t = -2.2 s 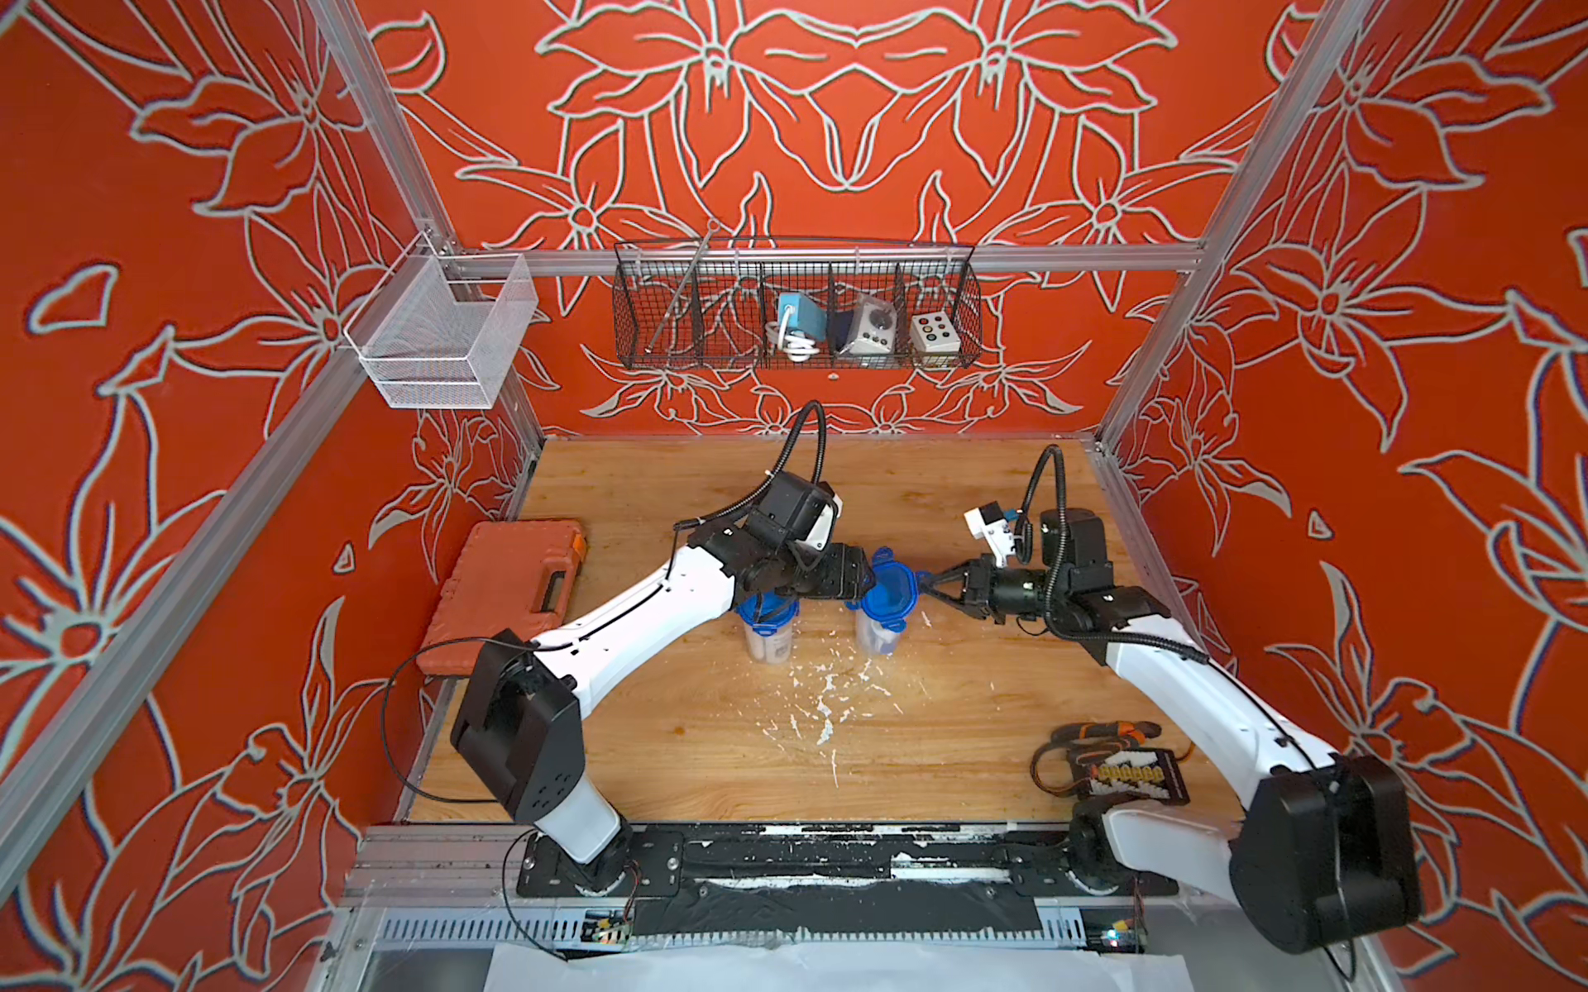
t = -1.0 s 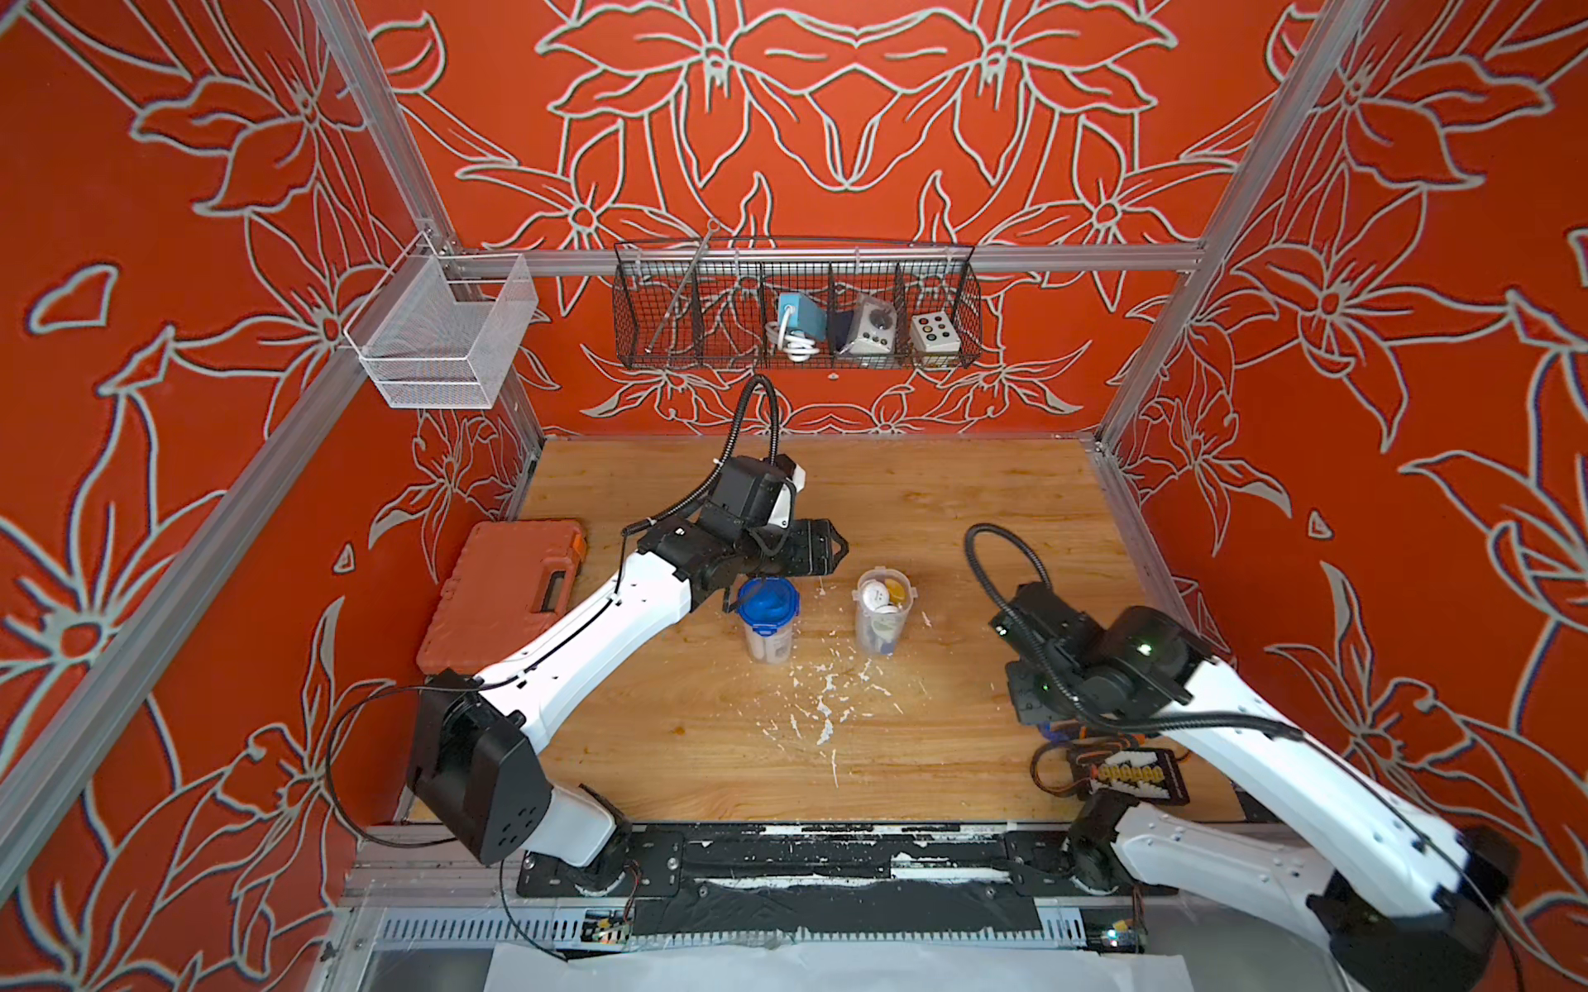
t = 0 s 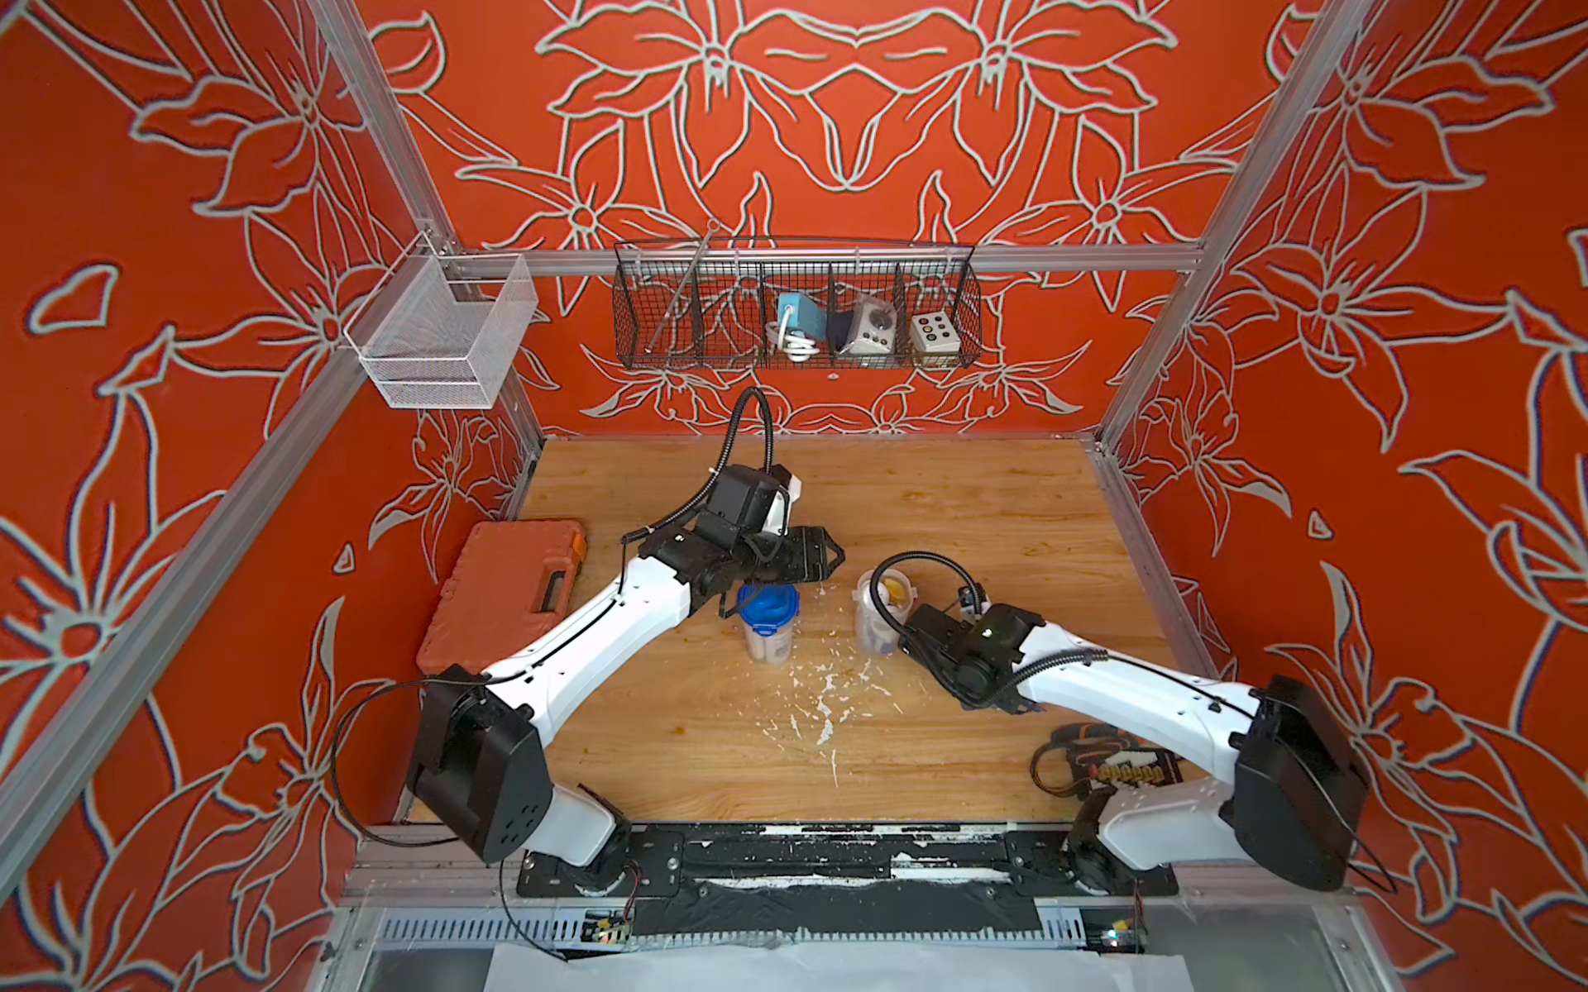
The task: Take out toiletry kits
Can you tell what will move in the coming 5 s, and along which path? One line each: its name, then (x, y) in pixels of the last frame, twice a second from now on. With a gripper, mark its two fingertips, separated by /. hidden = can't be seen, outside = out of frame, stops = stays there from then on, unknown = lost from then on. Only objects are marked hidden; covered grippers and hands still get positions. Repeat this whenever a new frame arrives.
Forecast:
clear plastic cup: (881, 613) (881, 613) (881, 613) (881, 613) (881, 613) (881, 613) (899, 625) (940, 656) stops
small white bottle: (876, 608) (876, 608) (876, 608) (876, 608) (876, 608) (876, 608) (893, 619) (933, 649) (930, 669) (923, 666) (928, 650)
left gripper: (844, 558)/(844, 548) (844, 558)/(844, 548) (849, 563)/(849, 553) (884, 538)/(882, 528) (885, 563)/(888, 549) (870, 580)/(888, 557) (881, 569)/(895, 549) (910, 541)/(910, 531) (895, 577)/(895, 564) (888, 598)/(888, 585) (888, 601)/(888, 588)
right gripper: (901, 632)/(896, 645) (886, 694)/(881, 709) (878, 734)/(876, 754) (900, 658)/(921, 707) (871, 638)/(892, 681) (858, 616)/(878, 660) (875, 621)/(895, 664) (918, 642)/(937, 679) (910, 637)/(925, 664) (904, 633)/(916, 663) (911, 674)/(922, 712)

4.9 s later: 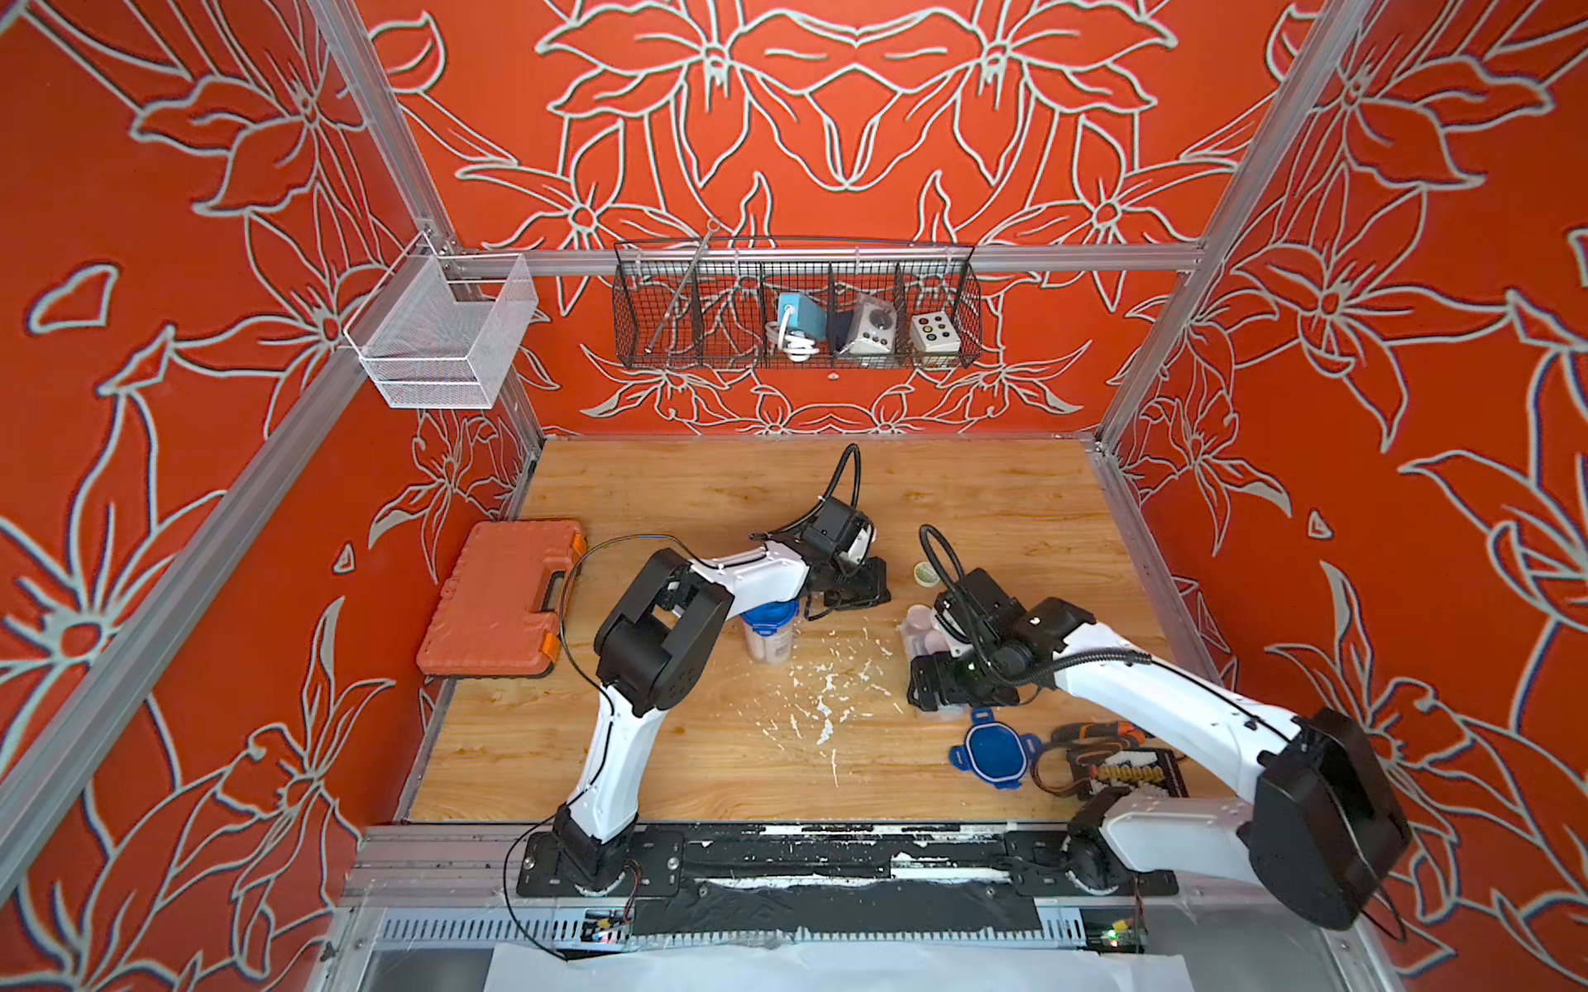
clear plastic cup: (933, 660) (935, 665) (948, 671) (960, 677) (972, 685) (981, 701) (990, 717) (987, 713) (942, 653) (917, 639) (906, 630)
small white bottle: (928, 650) hidden hidden hidden hidden hidden hidden hidden hidden (988, 660) (988, 660)
left gripper: (888, 600)/(888, 588) (886, 603)/(886, 590) (889, 604)/(889, 591) (893, 604)/(893, 592) (897, 604)/(897, 591) (906, 596)/(905, 584) (914, 589)/(912, 576) (921, 573)/(919, 560) (885, 553)/(885, 538) (768, 598)/(770, 575) (744, 635)/(746, 612)
right gripper: (911, 672)/(921, 709) (913, 682)/(928, 724) (925, 681)/(942, 722) (936, 680)/(956, 719) (948, 682)/(970, 720) (959, 695)/(982, 734) (971, 709)/(993, 748) (972, 707)/(992, 747) (927, 660)/(939, 703) (879, 647)/(890, 684) (875, 639)/(884, 671)

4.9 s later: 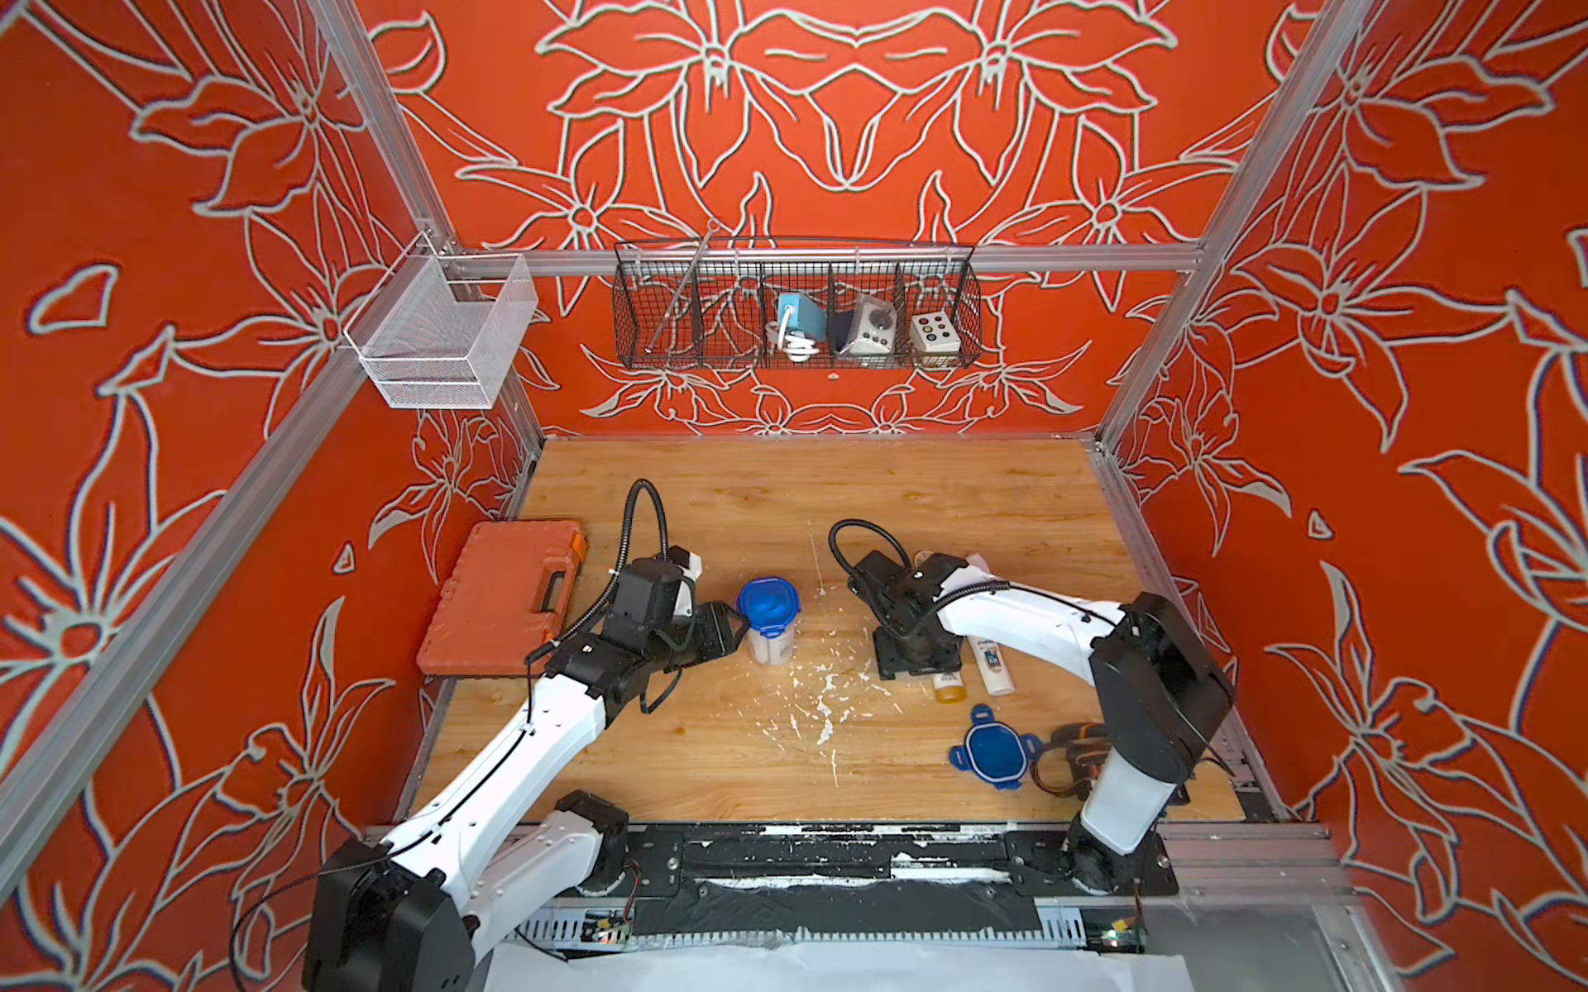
left gripper: (742, 637)/(744, 615) (755, 619)/(756, 591) (771, 619)/(769, 590) (760, 609)/(764, 583) stops
right gripper: (876, 645)/(886, 680) (867, 600)/(871, 614) (814, 584)/(816, 591) (812, 594)/(814, 602) (807, 598)/(810, 605) (800, 596)/(802, 607) (795, 595)/(797, 605) (798, 595)/(801, 603) (812, 591)/(814, 598) (839, 609)/(842, 617) (816, 628)/(821, 639)

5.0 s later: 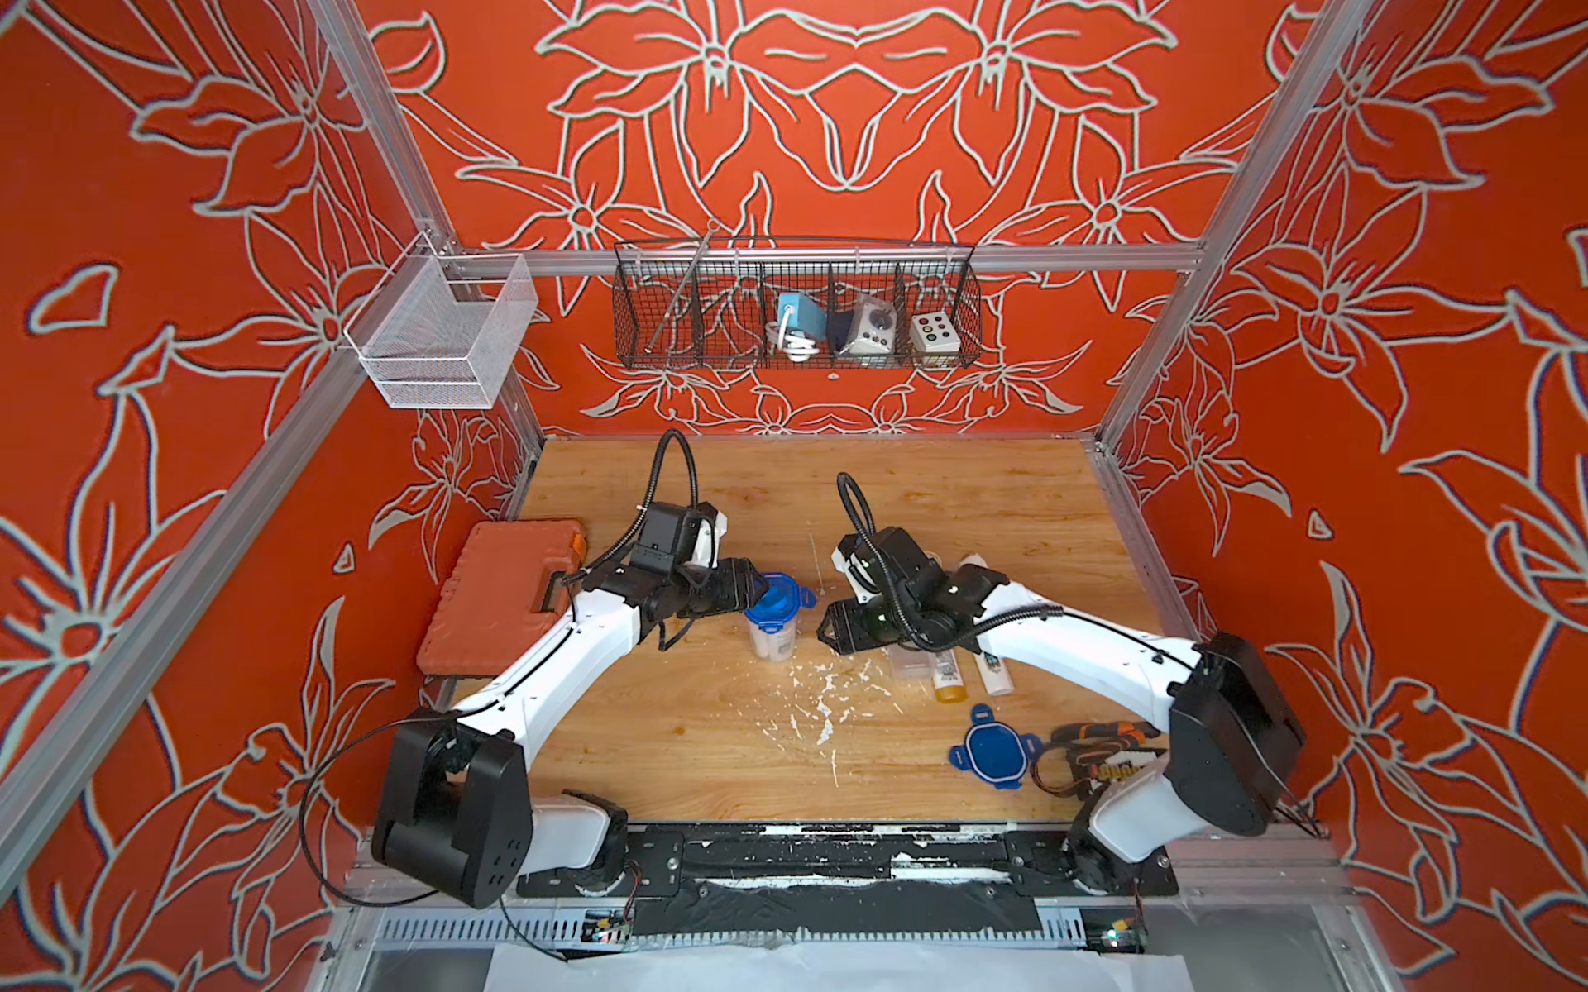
right gripper: (816, 630)/(821, 640) (809, 605)/(814, 623) (800, 582)/(806, 606) (793, 565)/(800, 590) (790, 558)/(797, 582) (780, 548)/(788, 573) (791, 552)/(795, 568) (791, 558)/(793, 571) (787, 568)/(789, 585) stops

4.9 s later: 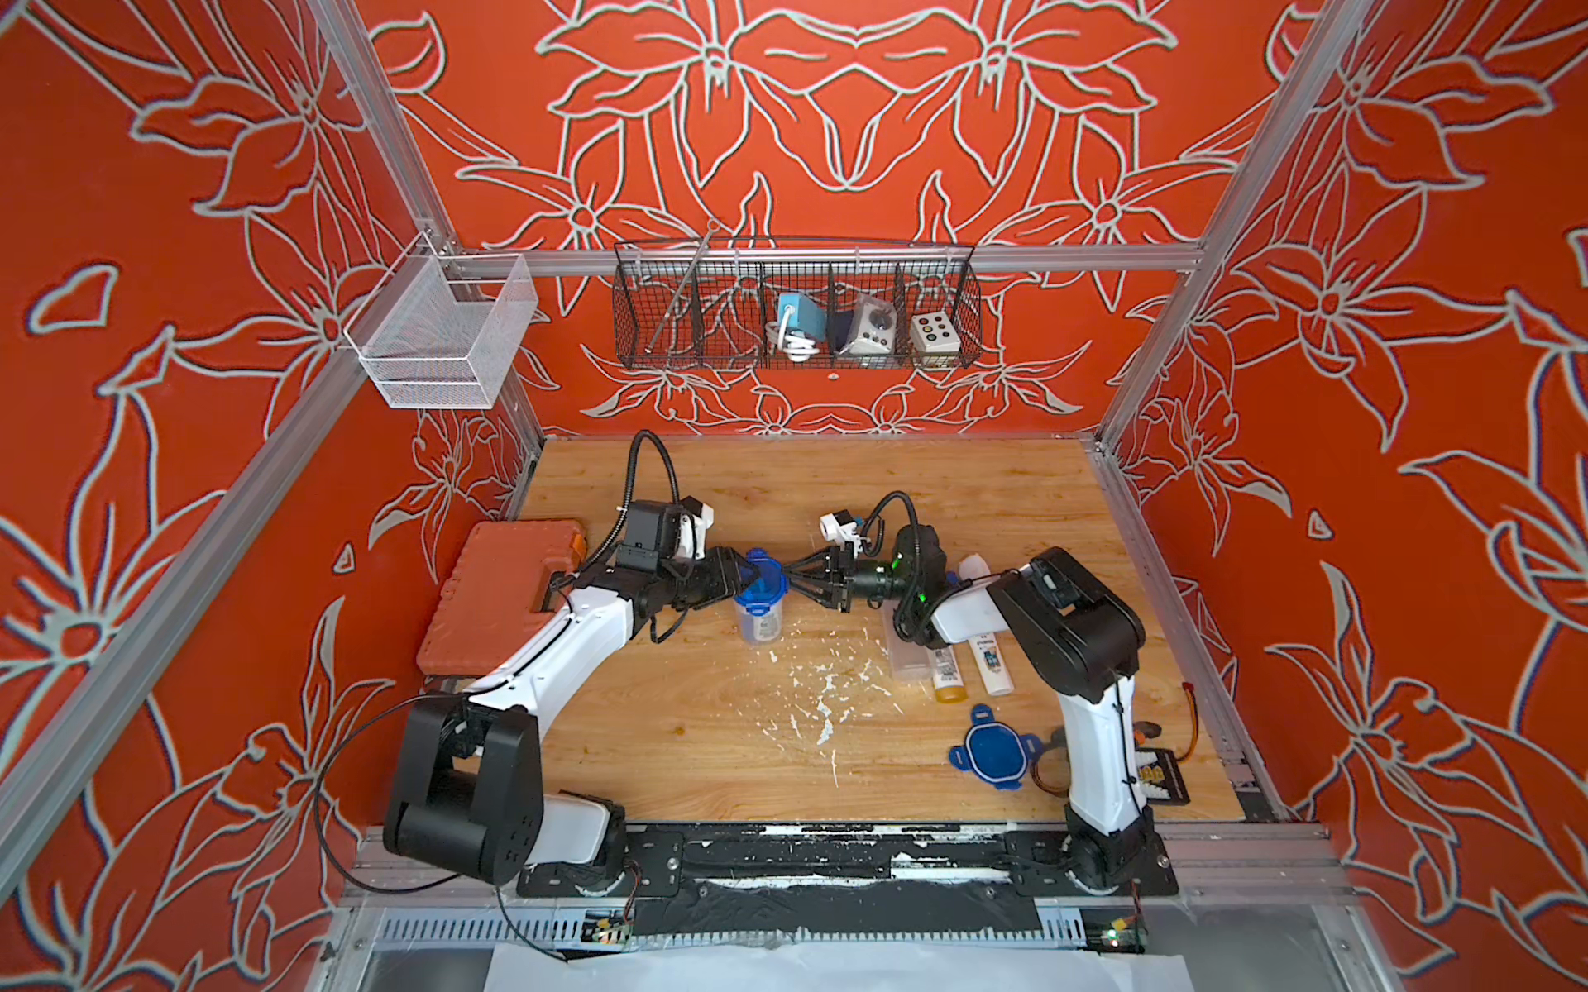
right gripper: (784, 568)/(787, 583) (788, 574)/(789, 585) (791, 580)/(791, 587) (789, 573)/(789, 587) (785, 572)/(787, 589) (790, 575)/(792, 583) (820, 597)/(824, 606) (802, 607)/(809, 623) (789, 592)/(796, 614) (781, 565)/(789, 590) (804, 549)/(810, 568)

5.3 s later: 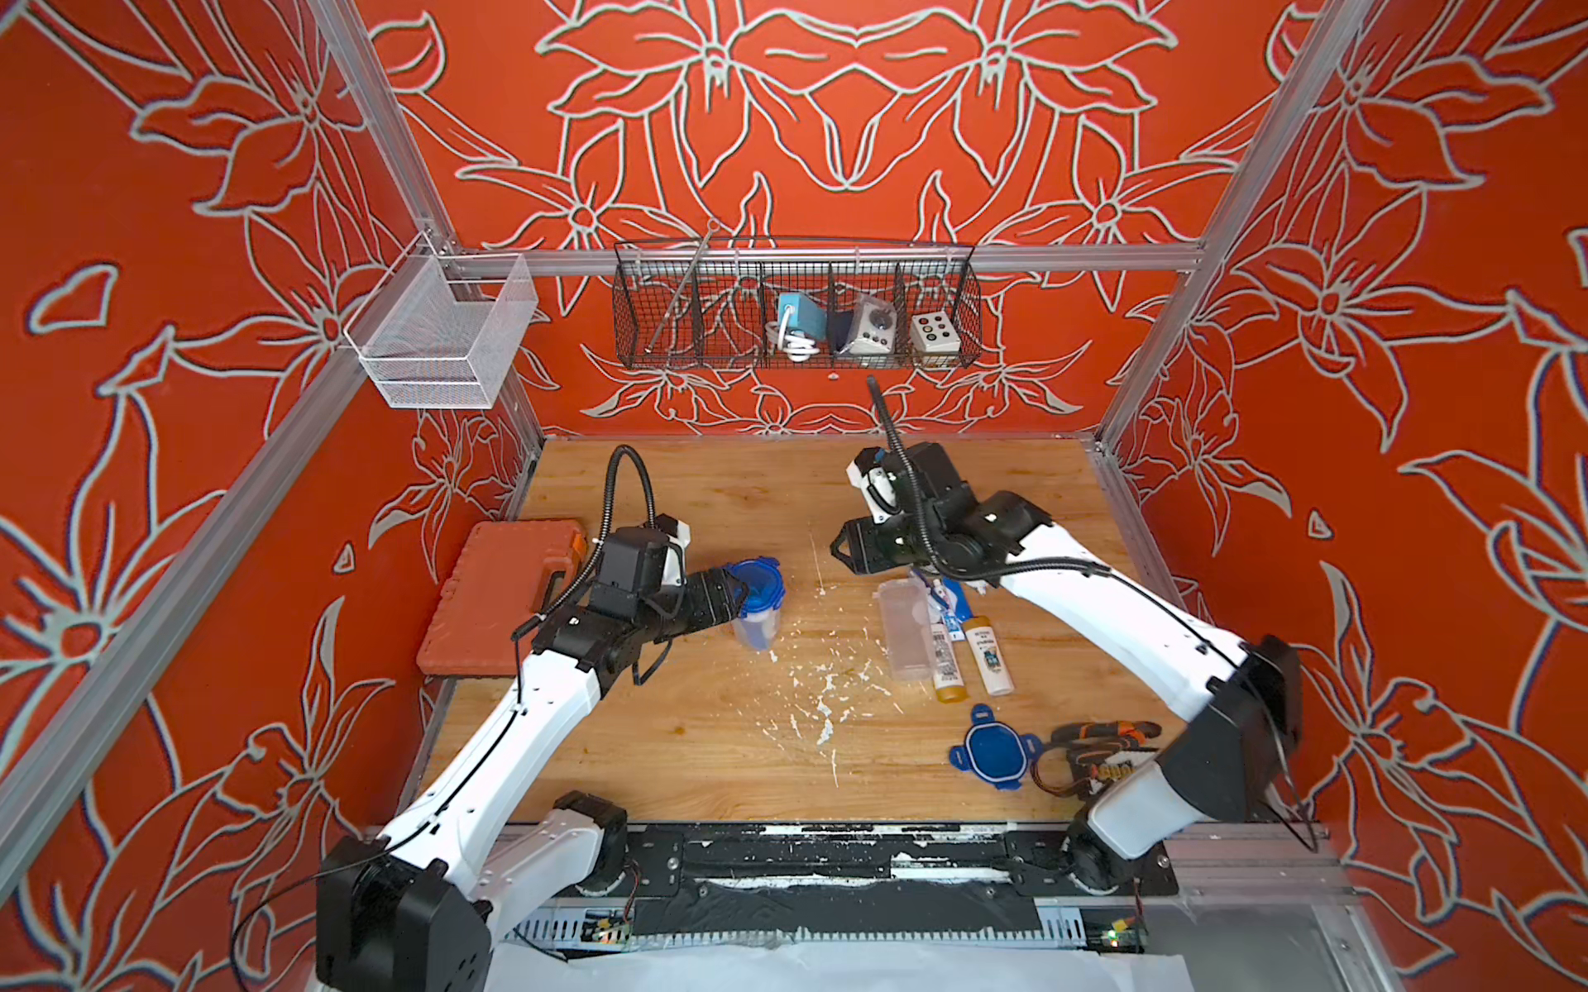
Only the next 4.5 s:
right gripper: (829, 543)/(834, 556) (796, 599)/(799, 607) (783, 561)/(786, 569) (775, 562)/(777, 570) (771, 547)/(777, 559) (786, 552)/(797, 572) (778, 568)/(785, 588) (776, 576)/(780, 593) stops

